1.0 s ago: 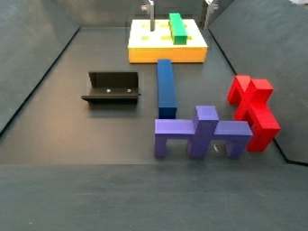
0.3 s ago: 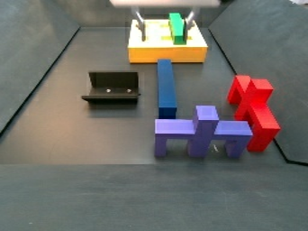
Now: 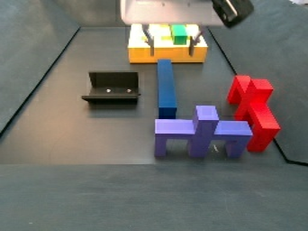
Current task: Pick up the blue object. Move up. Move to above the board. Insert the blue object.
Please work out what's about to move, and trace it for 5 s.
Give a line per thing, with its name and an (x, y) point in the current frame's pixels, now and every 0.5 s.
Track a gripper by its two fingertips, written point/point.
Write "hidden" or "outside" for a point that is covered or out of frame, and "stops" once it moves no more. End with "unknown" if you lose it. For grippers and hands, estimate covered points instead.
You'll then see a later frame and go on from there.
blue rectangular bar: (167, 89) (167, 89) (167, 89) (171, 89) (172, 89) (173, 90) (174, 90) (176, 64) (190, 2) hidden hidden
gripper: (152, 52)/(188, 53) (153, 70)/(187, 71) (156, 83)/(188, 83) (162, 84)/(177, 84) (163, 83)/(177, 83) (164, 82)/(178, 82) (164, 84)/(178, 84) (164, 63)/(180, 64) outside outside outside

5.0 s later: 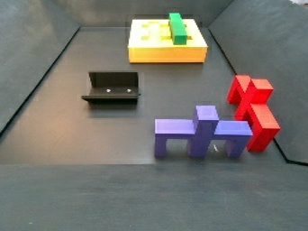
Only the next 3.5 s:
blue rectangular bar: hidden hidden hidden (156, 0) (156, 6) (155, 13) (155, 20) (155, 27)
gripper: outside outside outside outside outside (148, 13)/(160, 14) (150, 22)/(161, 22) (148, 25)/(159, 25)

